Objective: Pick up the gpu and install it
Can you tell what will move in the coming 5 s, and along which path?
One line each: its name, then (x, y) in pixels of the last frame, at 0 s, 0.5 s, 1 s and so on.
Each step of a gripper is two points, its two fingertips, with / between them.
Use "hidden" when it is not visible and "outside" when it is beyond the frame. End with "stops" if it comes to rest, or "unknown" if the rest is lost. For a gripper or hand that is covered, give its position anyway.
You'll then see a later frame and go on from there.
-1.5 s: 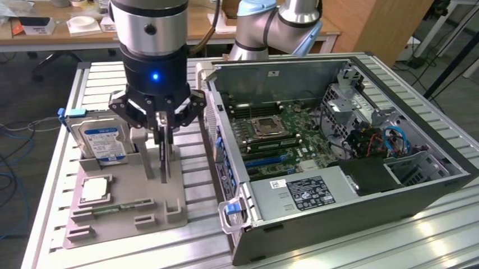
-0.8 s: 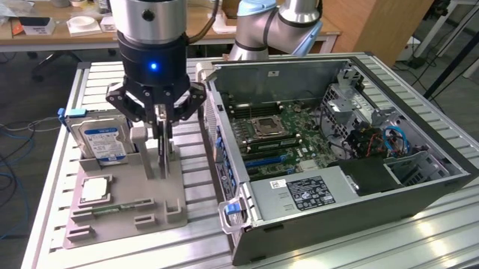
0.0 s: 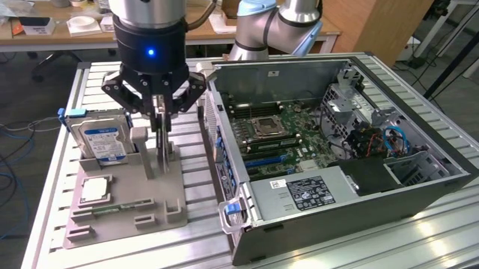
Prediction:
graphics card: (162, 140) (161, 135) (160, 130) (159, 124) (158, 118) (157, 112) (156, 106) (155, 101) (154, 99) (154, 96) (157, 95)
gripper: (167, 128)/(156, 128) (166, 122)/(155, 122) (165, 118)/(154, 118) (164, 114)/(153, 114) (163, 109)/(152, 109) (163, 104)/(151, 104) (161, 97)/(149, 97) (160, 86)/(147, 86) stops

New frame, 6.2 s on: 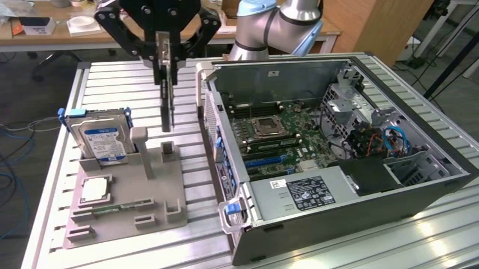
graphics card: (167, 93) (181, 91) (196, 89) (211, 87) (226, 86) (240, 84) (253, 83) (267, 82) (281, 82) (293, 81) (301, 80)
gripper: (172, 82)/(160, 81) (186, 79)/(174, 79) (200, 77)/(188, 77) (215, 75)/(203, 75) (229, 74)/(218, 74) (243, 73)/(233, 73) (257, 72)/(247, 72) (271, 72)/(261, 71) (283, 71)/(274, 71) (296, 70)/(287, 70) (307, 69)/(298, 69)

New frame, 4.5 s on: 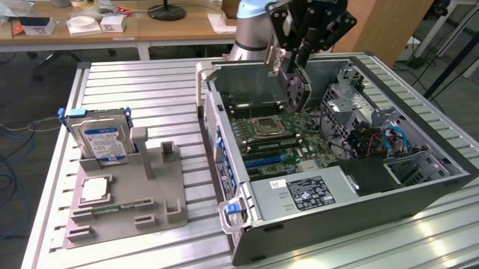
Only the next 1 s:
graphics card: (293, 81) (301, 80) (306, 79)
gripper: (296, 70)/(287, 70) (307, 69)/(298, 69) (309, 69)/(300, 69)

